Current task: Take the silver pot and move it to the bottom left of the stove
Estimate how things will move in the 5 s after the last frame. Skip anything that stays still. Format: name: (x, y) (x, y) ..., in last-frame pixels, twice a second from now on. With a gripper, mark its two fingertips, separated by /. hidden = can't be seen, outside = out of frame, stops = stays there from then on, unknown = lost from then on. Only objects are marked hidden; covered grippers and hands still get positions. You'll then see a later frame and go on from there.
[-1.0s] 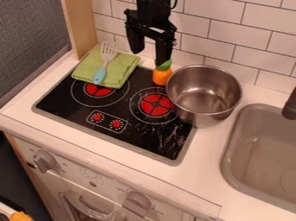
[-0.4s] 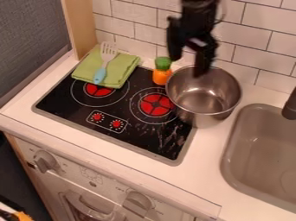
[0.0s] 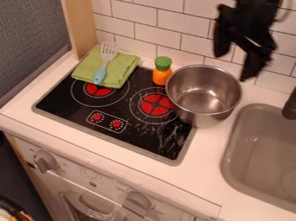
silver pot: (203, 96) (205, 96) (208, 96) (207, 96) (184, 73) (93, 84) (34, 90) (52, 87) (60, 93) stops
black robot gripper: (219, 56)/(245, 80) (218, 92)/(239, 115) (206, 118)/(222, 138) (217, 116)/(222, 126) (200, 94)/(203, 102) (115, 102)/(118, 110) (56, 105)/(62, 112) (73, 102)/(78, 109) (74, 100)/(88, 107) (79, 90)/(103, 101) (82, 84)/(111, 97)

